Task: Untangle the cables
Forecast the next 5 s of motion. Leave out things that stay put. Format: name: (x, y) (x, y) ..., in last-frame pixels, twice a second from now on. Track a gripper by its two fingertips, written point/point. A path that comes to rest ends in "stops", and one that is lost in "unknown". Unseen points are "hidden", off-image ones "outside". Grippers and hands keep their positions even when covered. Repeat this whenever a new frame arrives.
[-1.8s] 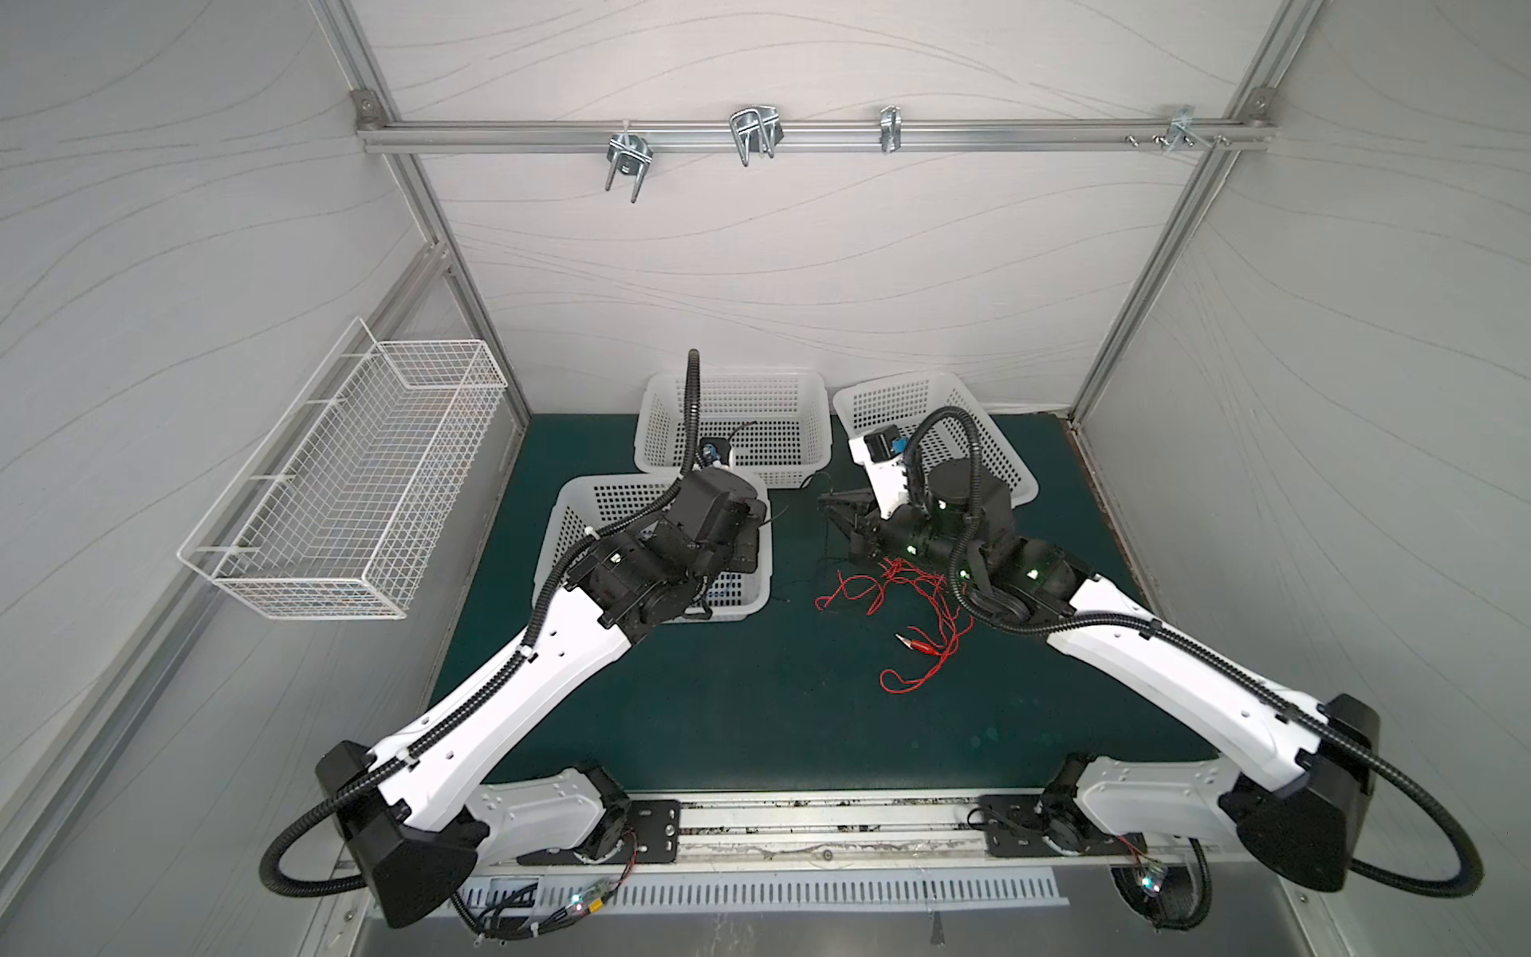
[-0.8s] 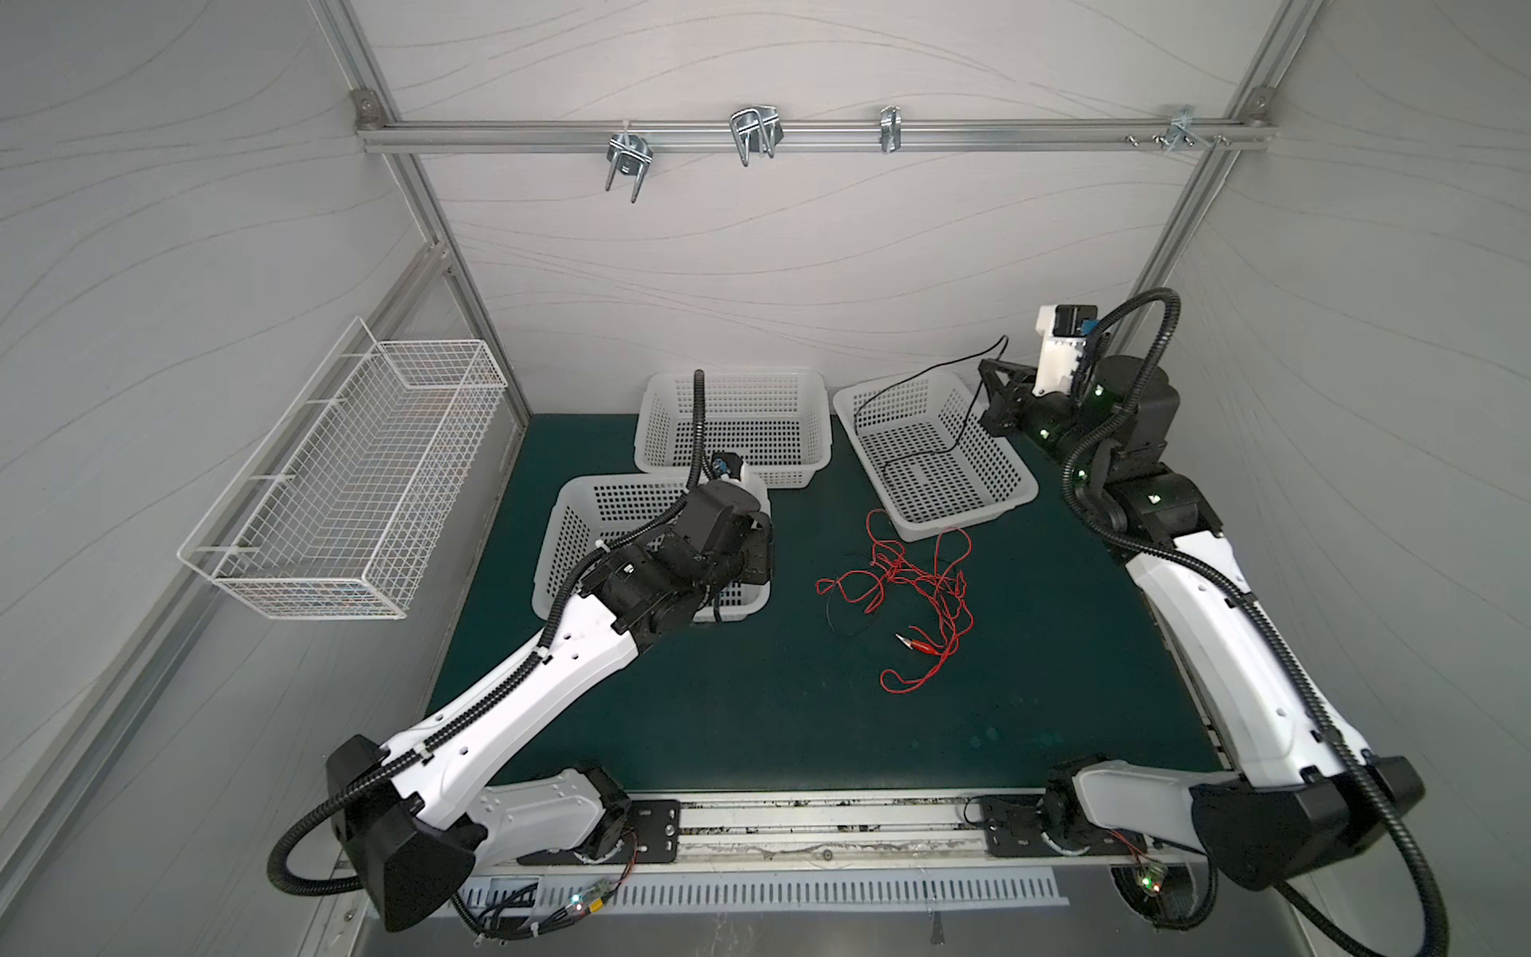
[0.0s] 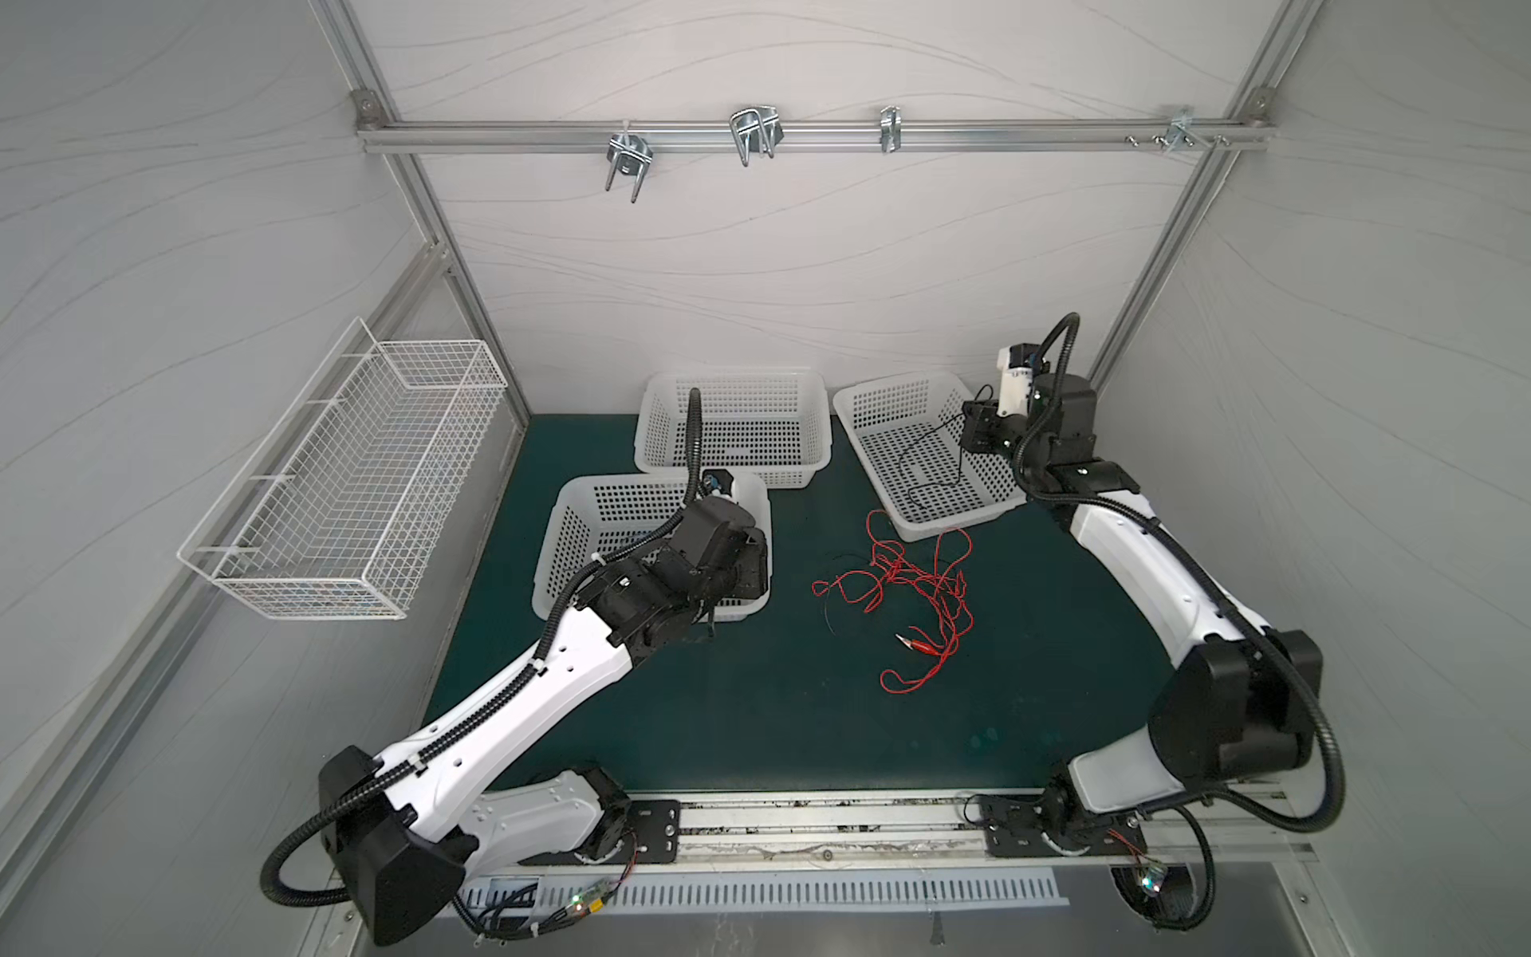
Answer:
thin black cable: (856, 596) (856, 596) (856, 596) (856, 596) (856, 596) (856, 596) (856, 596) (848, 591) (835, 559) (837, 547) (840, 541)
long red cable with clips: (916, 605) (916, 605) (916, 605) (916, 605) (916, 605) (916, 605) (916, 605) (913, 605) (863, 603) (850, 601) (847, 617)
short red cable: (895, 574) (895, 574) (895, 574) (895, 574) (895, 574) (895, 574) (895, 574) (892, 574) (846, 565) (833, 568) (829, 587)
left gripper: (744, 557)/(768, 565) (756, 572)/(780, 579) (789, 580)/(811, 590) (821, 589)/(840, 601) (818, 593)/(837, 602) (815, 586)/(829, 596) (799, 591)/(810, 598) (792, 586)/(804, 593) (789, 584)/(808, 594) (825, 585)/(838, 603) (852, 568)/(863, 587)
right gripper: (964, 409)/(964, 416) (940, 464)/(940, 483) (955, 465)/(955, 487) (970, 467)/(970, 490) (955, 509)/(955, 531) (858, 603)/(863, 624) (818, 610)/(825, 624) (810, 602)/(815, 609) (831, 518)/(833, 525) (843, 503)/(844, 510) (854, 498)/(854, 505)

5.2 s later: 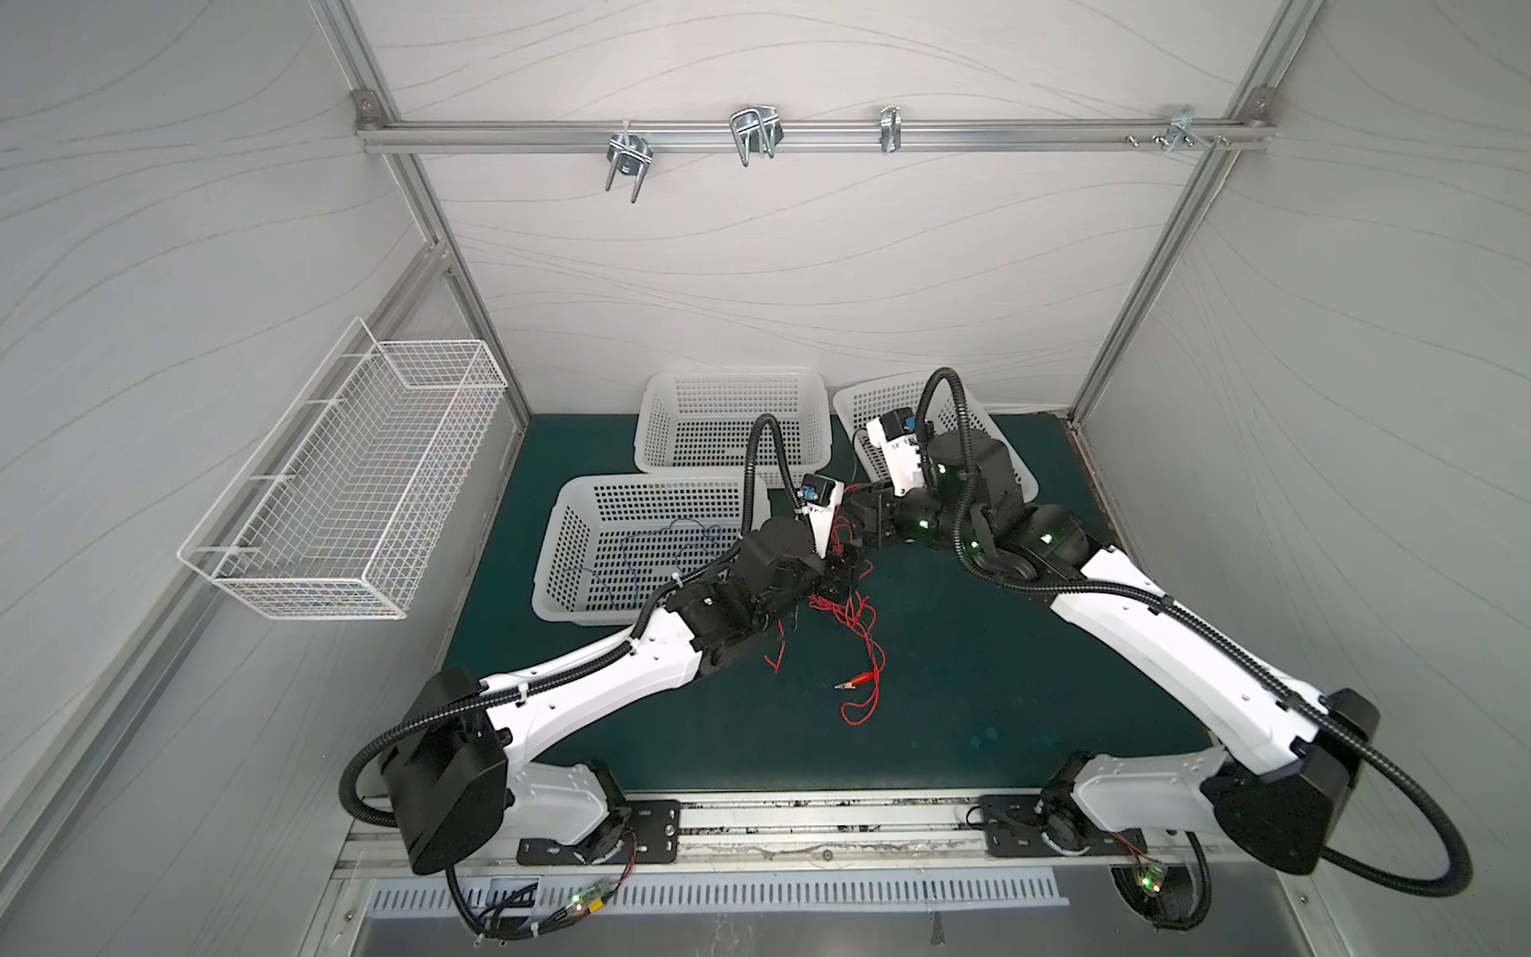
thin black cable: (842, 541) (846, 541) (839, 541) (840, 539) (843, 537) (847, 531) (857, 516) (885, 477) (917, 439) (923, 440) (914, 459)
short red cable: (830, 598) (835, 602) (839, 591) (840, 595) (841, 599) (855, 598) (878, 596) stops
left gripper: (859, 557)/(871, 574) (865, 546)/(872, 556) (844, 520)/(849, 527) (848, 510)/(853, 517) (850, 507)/(855, 514) (843, 508)/(847, 515) (840, 510)/(844, 520) (834, 512)/(839, 536) (810, 525)/(815, 551) (805, 536)/(810, 561) (799, 543)/(804, 567)
right gripper: (856, 500)/(856, 507) (868, 508)/(868, 523) (892, 547)/(898, 574) (876, 550)/(882, 576) (858, 541)/(862, 560) (861, 519)/(863, 529) (876, 480)/(876, 487) (895, 427)/(895, 434) (944, 365)/(944, 372) (946, 374)/(946, 381) (921, 424)/(921, 431)

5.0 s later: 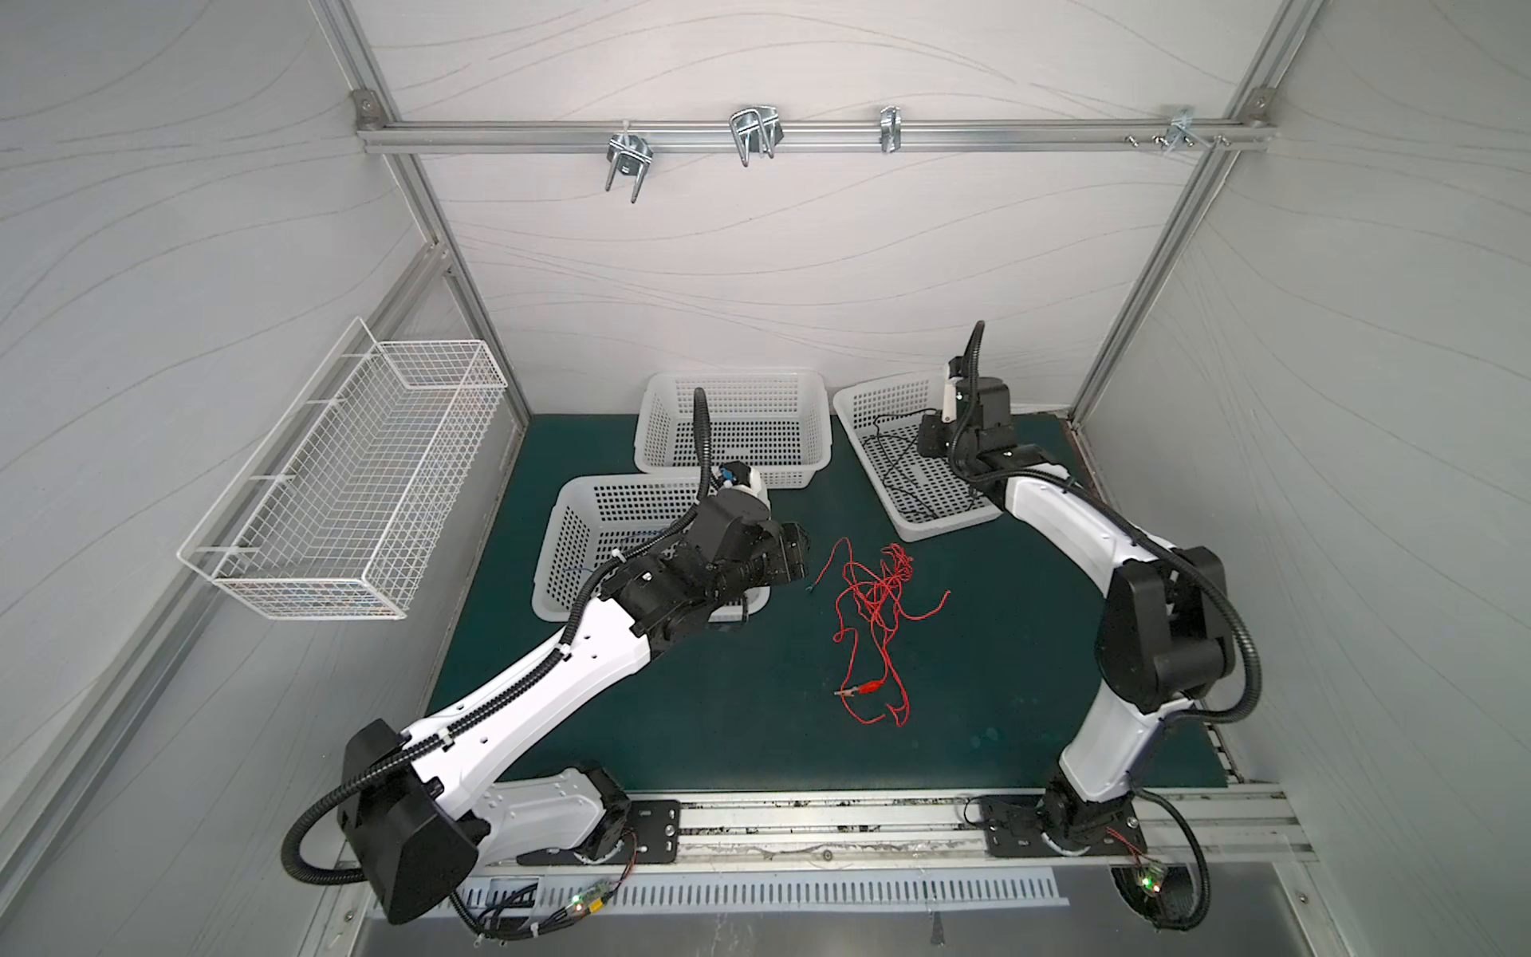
long red cable with clips: (878, 622) (878, 622) (878, 622) (878, 622) (878, 622) (879, 622) (880, 622) (880, 615) (885, 624) (868, 635) (855, 643)
short red cable: (878, 589) (878, 589) (878, 589) (878, 589) (880, 590) (883, 585) (885, 572) (890, 543) (885, 541) (872, 549) (859, 556)
left gripper: (799, 543)/(804, 567) (813, 555)/(818, 579) (825, 557)/(828, 584) (839, 556)/(838, 585) (858, 561)/(854, 588) (872, 567)/(866, 586) (876, 567)/(873, 574) (861, 548)/(861, 555) (861, 543)/(861, 550) (845, 558)/(845, 565) (831, 571)/(831, 578)
right gripper: (921, 423)/(921, 431) (919, 462)/(919, 478) (926, 450)/(926, 474) (928, 497)/(930, 521) (942, 542)/(944, 567) (949, 549)/(951, 576) (952, 553)/(954, 579) (952, 565)/(957, 591) (899, 579)/(904, 605) (873, 578)/(878, 601) (852, 578)/(856, 598)

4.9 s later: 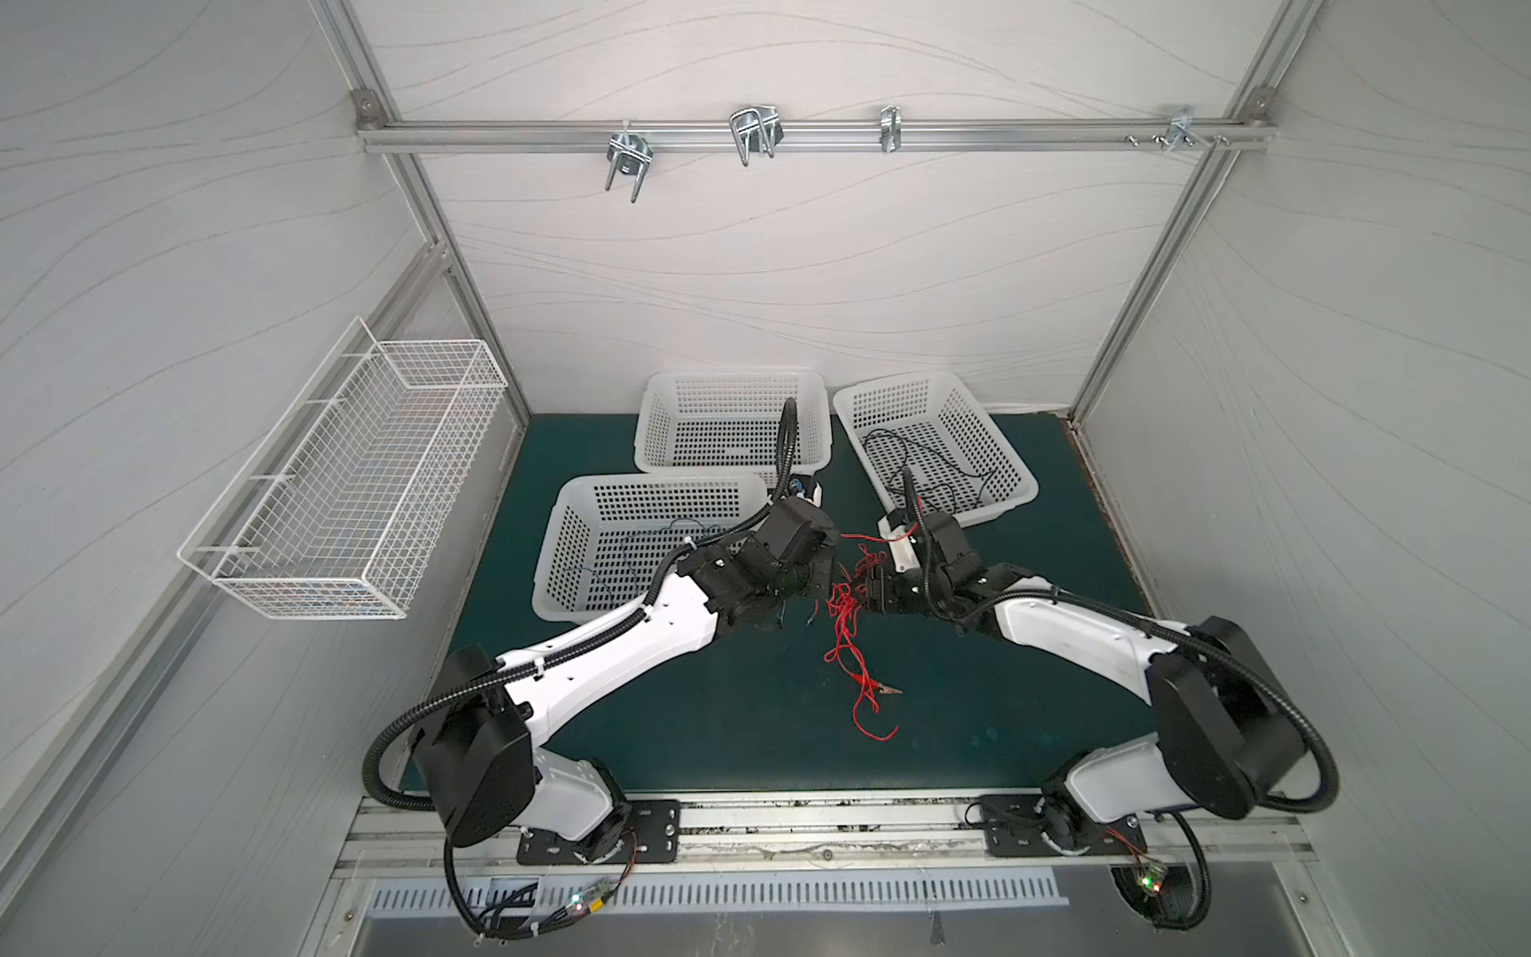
long red cable with clips: (854, 644) (859, 641) (866, 622) (883, 606) (900, 590) (902, 591) (871, 624) (868, 636) (865, 635) (864, 617) (859, 610)
short red cable: (861, 555) (849, 560) (854, 553) (824, 551) (794, 549) (782, 548) (811, 531) (823, 522) (826, 520) (879, 511) (926, 516)
left gripper: (832, 569)/(832, 577) (823, 577)/(823, 584) (799, 574)/(799, 581) (752, 564)/(754, 571) (705, 554)/(709, 561) (691, 548)/(696, 555) (761, 526)/(765, 534) (785, 519)/(787, 526) (785, 519)/(787, 526) (777, 531)/(783, 545) (789, 545)/(794, 568)
right gripper: (852, 577)/(856, 598) (852, 584)/(854, 596) (899, 586)/(902, 593) (919, 583)/(921, 590) (939, 580)/(940, 587) (940, 581)/(940, 589) (911, 574)/(914, 591) (844, 579)/(849, 601) (838, 581)/(841, 597) (854, 545)/(857, 563) (873, 513)/(877, 538)

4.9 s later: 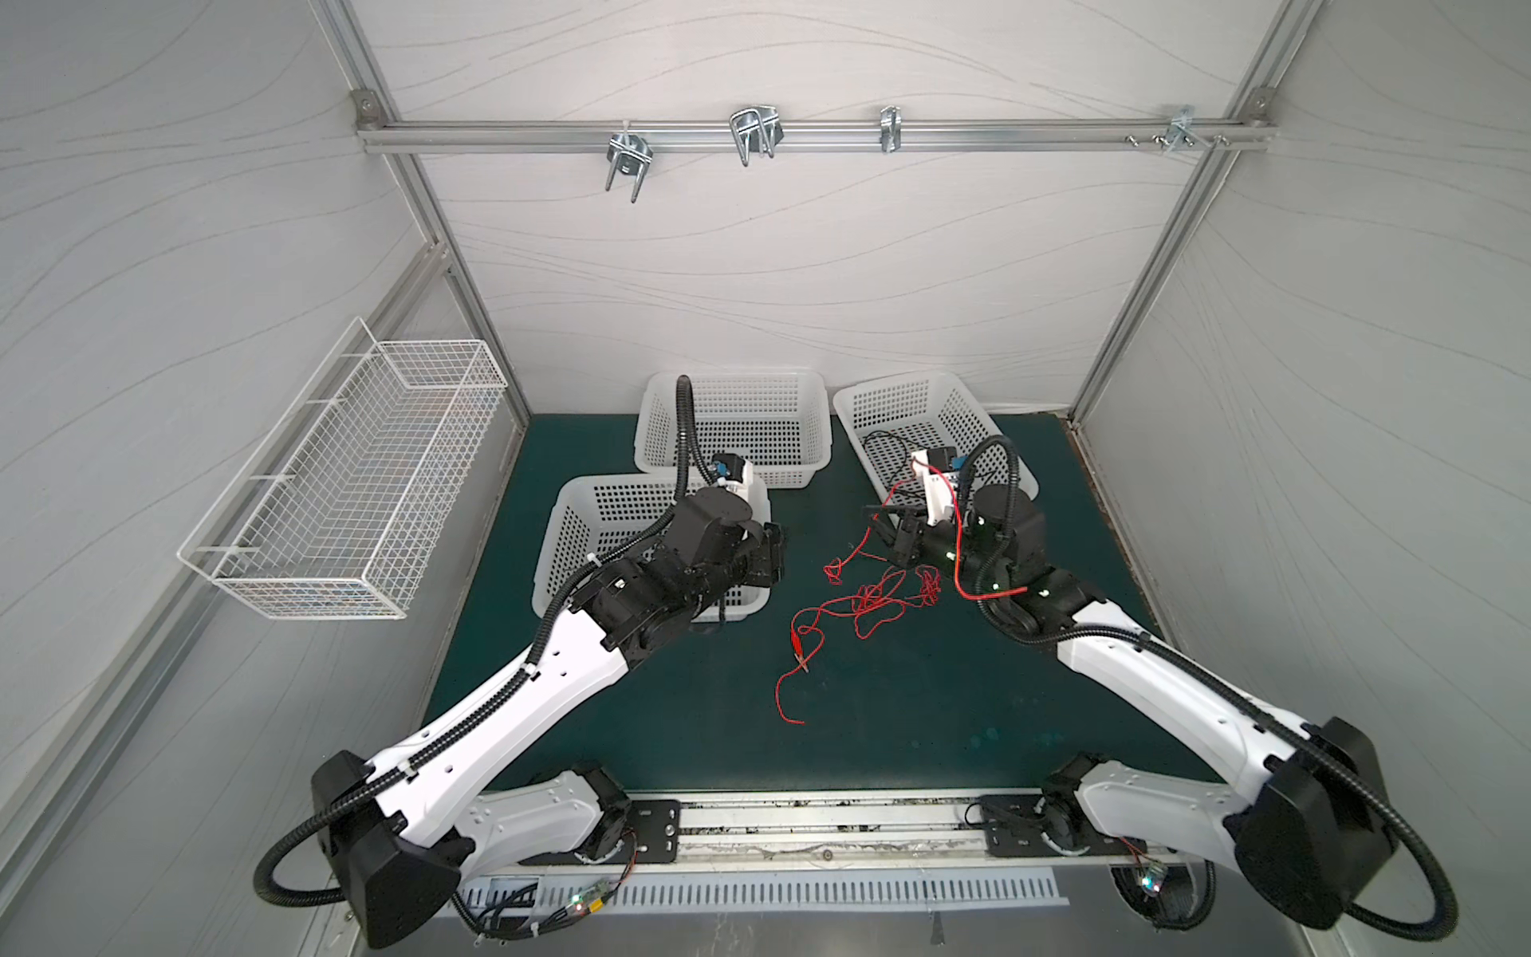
short red cable: (926, 517) (928, 514) (935, 490) (954, 484) (967, 477) (889, 445) (867, 372) (794, 345) (772, 374) (765, 402) (725, 428)
left gripper: (780, 543)/(785, 565) (828, 555)/(830, 581) (871, 550)/(871, 577) (874, 533)/(872, 553) (878, 503)/(876, 514) (843, 452)/(840, 459) (805, 394)/(809, 400) (736, 375)/(743, 378) (724, 394)/(731, 396) (725, 419)/(734, 421) (725, 428)/(746, 428)
right gripper: (871, 514)/(876, 538) (880, 510)/(885, 536) (878, 500)/(883, 526) (881, 493)/(888, 521) (897, 485)/(906, 516) (917, 511)/(925, 541) (959, 569)/(964, 598) (992, 606)/(997, 635) stops

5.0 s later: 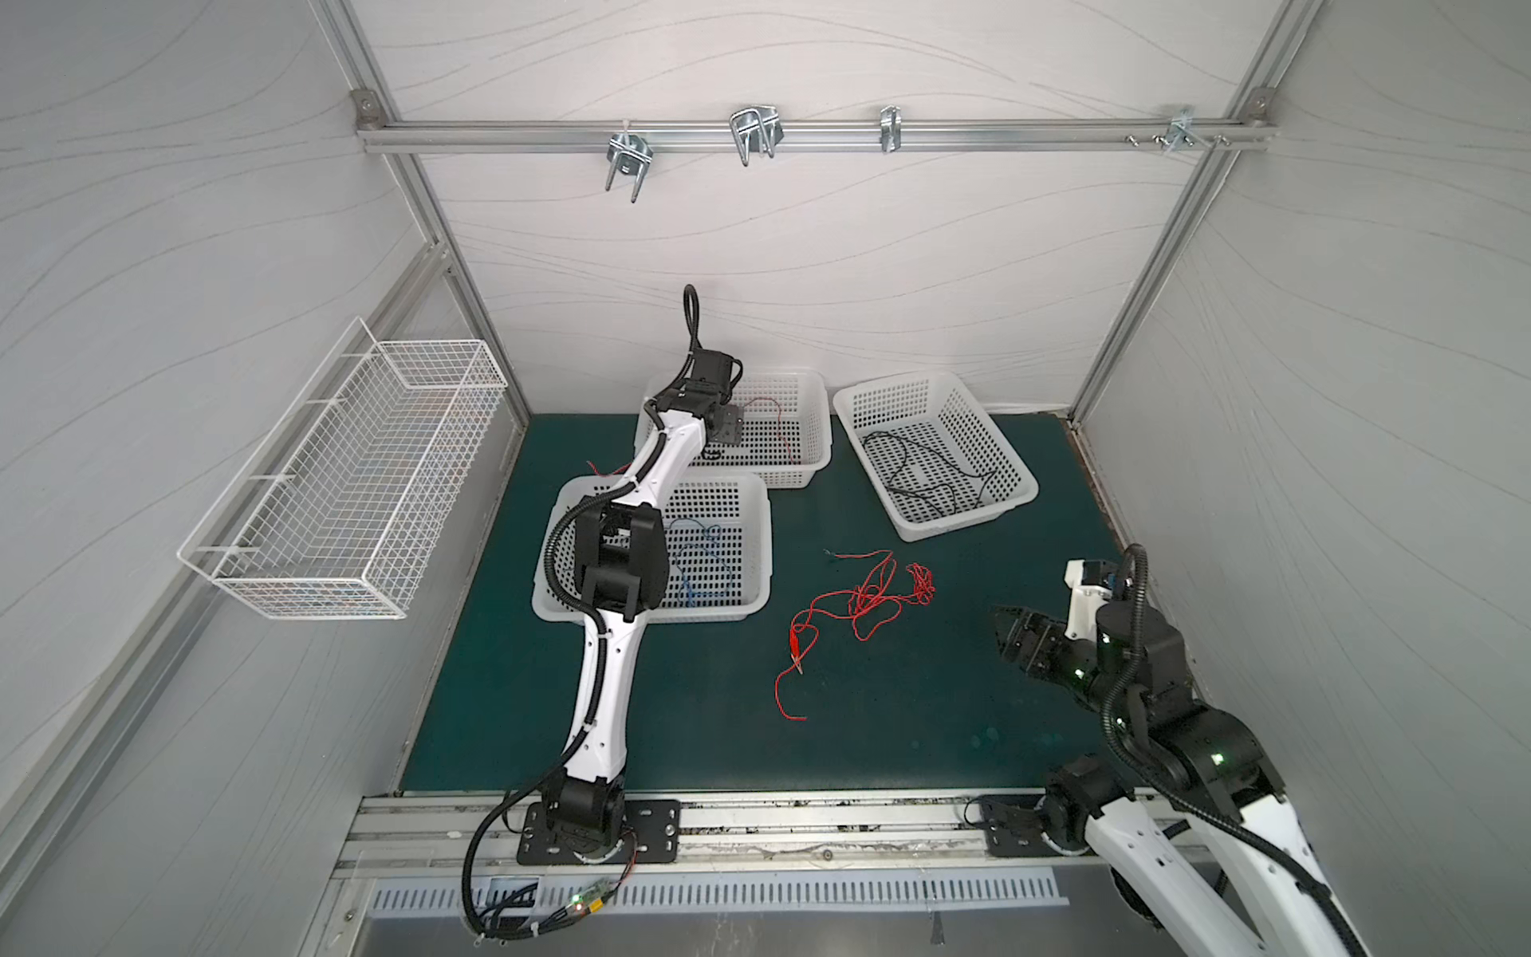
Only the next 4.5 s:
long red cable with clips: (859, 608) (859, 608) (859, 608) (859, 608) (849, 608) (849, 594) (867, 589) (875, 590) (882, 589) (888, 583)
left gripper: (725, 428)/(746, 428) (737, 404)/(754, 416) (822, 479)/(810, 506) (829, 530)/(819, 559) (819, 550)/(813, 577) (829, 562)/(824, 583) (846, 558)/(841, 579) (861, 565)/(851, 588) (871, 585)/(858, 608) (882, 591)/(866, 614)
right gripper: (995, 612)/(1000, 641) (974, 596)/(978, 624) (939, 576)/(944, 601) (912, 547)/(915, 569) (905, 554)/(907, 568) (916, 542)/(918, 550) (945, 525)/(947, 532) (958, 513)/(960, 521) (965, 508)/(968, 515) (973, 507)/(976, 514)

